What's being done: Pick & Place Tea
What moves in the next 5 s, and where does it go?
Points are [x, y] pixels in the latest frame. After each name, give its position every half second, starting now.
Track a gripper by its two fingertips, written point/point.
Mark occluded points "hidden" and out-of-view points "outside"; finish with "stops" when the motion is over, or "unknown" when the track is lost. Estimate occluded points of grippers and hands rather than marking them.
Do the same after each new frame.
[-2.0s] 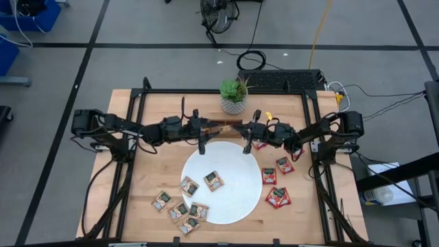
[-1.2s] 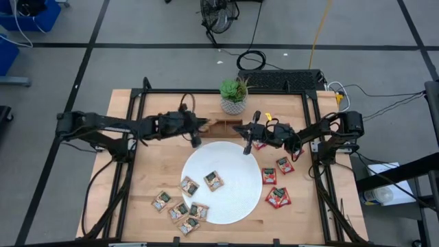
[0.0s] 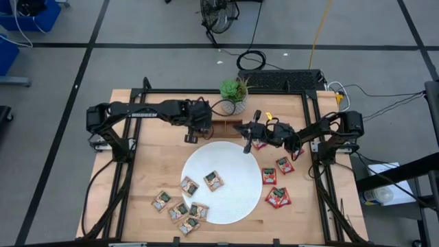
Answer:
robot's left gripper: [201, 124]/[201, 124] [201, 125]/[201, 125] [202, 126]/[202, 126] [202, 122]/[202, 123] [200, 110]/[201, 114] [203, 130]/[203, 130] [201, 128]/[201, 128] [201, 129]/[201, 129] [203, 125]/[203, 126] [202, 128]/[202, 128] [204, 131]/[204, 132]

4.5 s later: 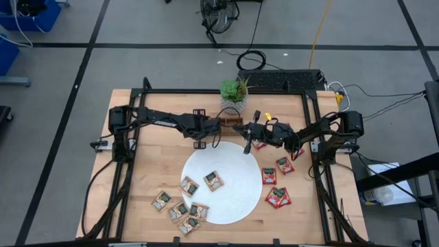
red tea packet: [259, 141] [259, 141] [259, 141] [259, 141] [259, 141] [259, 141] [259, 141] [260, 140] [261, 140] [252, 128] [235, 128]
robot's left gripper: [202, 128]/[202, 128] [204, 131]/[204, 132] [206, 128]/[206, 129] [209, 129]/[209, 131] [210, 127]/[210, 128] [195, 123]/[195, 125] stops
robot's right gripper: [232, 126]/[232, 126] [232, 126]/[232, 126] [232, 126]/[232, 126] [232, 126]/[232, 126] [242, 128]/[242, 128] [261, 144]/[262, 136] [261, 150]/[260, 142] [261, 150]/[261, 144] [262, 144]/[262, 144] [252, 130]/[252, 130] [235, 130]/[235, 130]

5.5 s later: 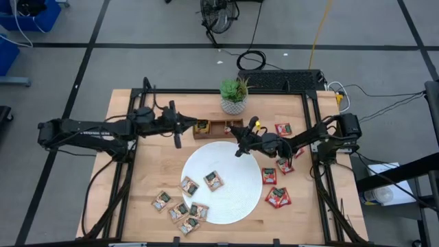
red tea packet: [228, 128] [228, 123] [228, 123] [228, 123] [227, 123] [226, 121] [222, 123] stops
robot's left gripper: [198, 119]/[199, 121] [220, 112]/[222, 116] [225, 112]/[229, 120] [225, 115]/[228, 122] [227, 115]/[230, 121] [227, 115]/[227, 115] [224, 123]/[224, 123] [217, 117]/[217, 118] [219, 119]/[219, 119] stops
robot's right gripper: [229, 127]/[229, 127] [228, 122]/[228, 122] [229, 122]/[229, 122] [228, 122]/[229, 122] [227, 124]/[227, 124] [227, 127]/[228, 125] [227, 129]/[228, 126] [227, 128]/[228, 125] [227, 120]/[227, 117] stops

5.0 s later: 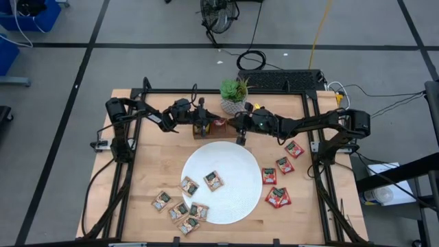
robot's left gripper: [220, 118]/[220, 118] [220, 115]/[220, 116] [221, 114]/[222, 118] [223, 116]/[224, 121] [221, 130]/[221, 130] [220, 129]/[220, 129] [218, 131]/[218, 131] [219, 130]/[219, 130] [220, 134]/[220, 134] stops
robot's right gripper: [227, 123]/[228, 120] [227, 123]/[228, 121] [228, 123]/[228, 121] [229, 125]/[229, 122] [234, 123]/[235, 121] [236, 125]/[237, 123] [236, 125]/[237, 122] [236, 125]/[237, 122] [236, 125]/[237, 122] [237, 126]/[237, 123] [251, 132]/[252, 129]

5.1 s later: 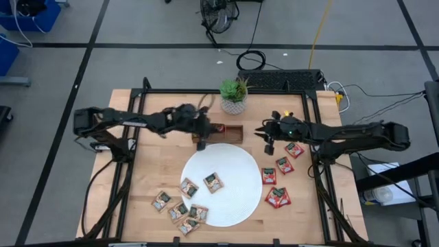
red tea packet: hidden hidden hidden hidden hidden [283, 131] [282, 131] [281, 132] hidden [248, 133] [243, 134]
robot's left gripper: [220, 133]/[220, 133] [216, 135]/[216, 135] [215, 136]/[215, 137] [215, 135]/[215, 137] [215, 135]/[215, 137] [215, 135]/[215, 137] [215, 135]/[215, 137] [215, 135]/[215, 137] [215, 135]/[215, 137] [217, 130]/[217, 131] [232, 129]/[233, 133]
robot's right gripper: [254, 133]/[254, 130] [272, 133]/[278, 127] [270, 133]/[275, 130] [277, 130]/[277, 130] [287, 140]/[287, 140] [274, 131]/[278, 128] [278, 141]/[286, 135] [286, 142]/[286, 141] [264, 131]/[264, 131] [246, 137]/[246, 137] [241, 136]/[241, 136]

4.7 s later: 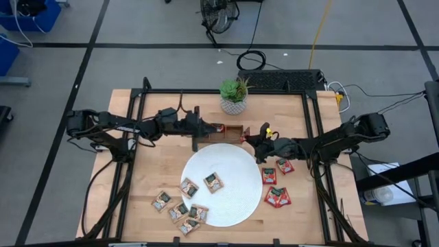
red tea packet: [245, 134] [242, 134] [239, 133] [239, 133] [238, 132] [231, 131] [220, 129] stops
robot's left gripper: [218, 128]/[218, 129] [238, 128]/[239, 135] [241, 126]/[243, 132] [239, 120]/[242, 126] [240, 125]/[241, 129] [238, 126]/[238, 126] [221, 133]/[221, 133] [216, 129]/[216, 129] [218, 129]/[218, 129] [217, 127]/[217, 128] [217, 124]/[217, 125]

